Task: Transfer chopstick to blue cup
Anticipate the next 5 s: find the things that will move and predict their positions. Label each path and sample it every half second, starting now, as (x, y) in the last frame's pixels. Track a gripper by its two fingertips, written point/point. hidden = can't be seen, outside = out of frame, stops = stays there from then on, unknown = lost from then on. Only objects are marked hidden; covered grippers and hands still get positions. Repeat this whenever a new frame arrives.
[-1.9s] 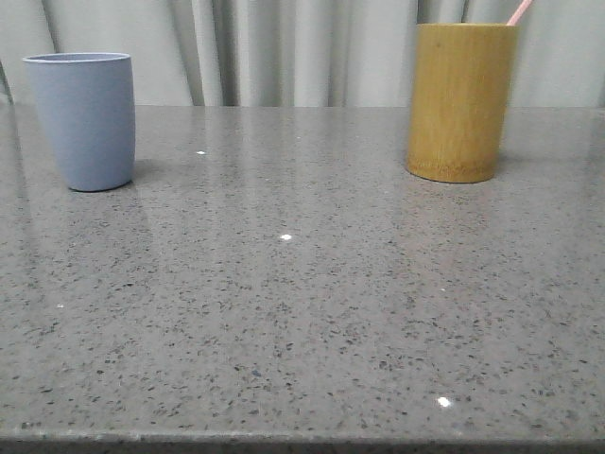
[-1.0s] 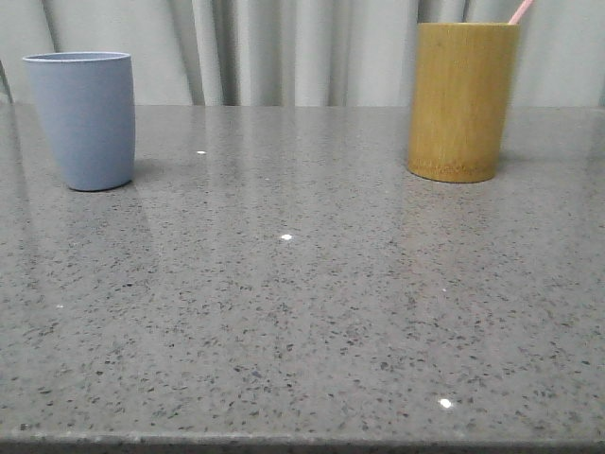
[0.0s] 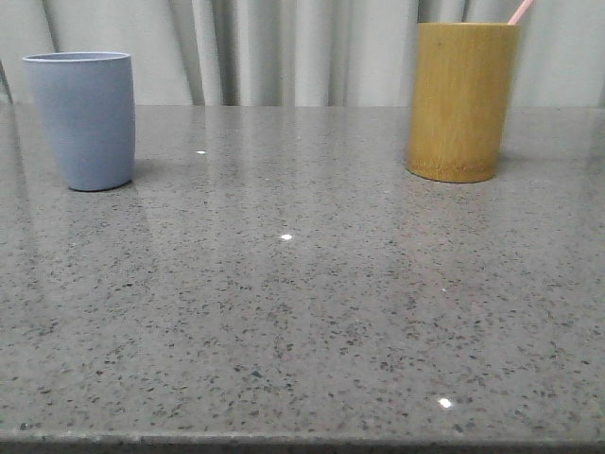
blue cup: (85, 122) (85, 122) (85, 122) (85, 122) (85, 122) (85, 122) (96, 107) (174, 79) (232, 78) (249, 99) (266, 121)
left gripper: outside outside outside outside outside (19, 73)/(73, 61) (33, 66)/(66, 58) (111, 36)/(132, 30) (167, 26)/(195, 19) (181, 40)/(224, 31) (196, 54)/(253, 43)

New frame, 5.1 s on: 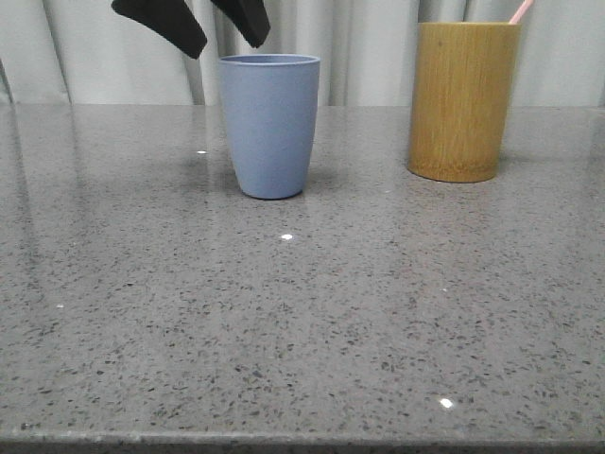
pink chopstick: (495, 47) (495, 47) (495, 47) (495, 47) (495, 47) (495, 47) (495, 47) (495, 47) (495, 47) (500, 45) (480, 23)

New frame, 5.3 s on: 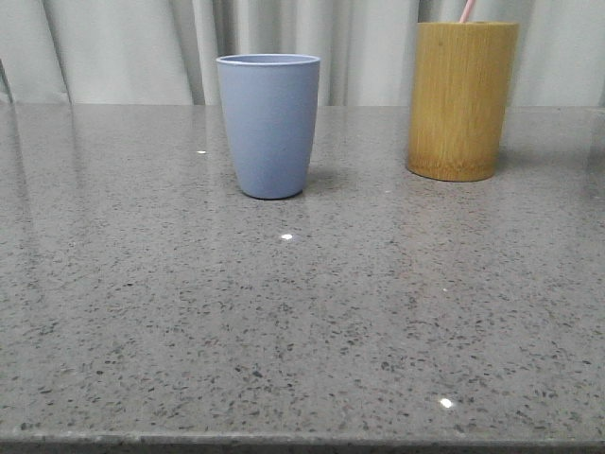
pink chopstick: (468, 9) hidden (277, 23) (275, 35) (273, 47) (272, 55) stops

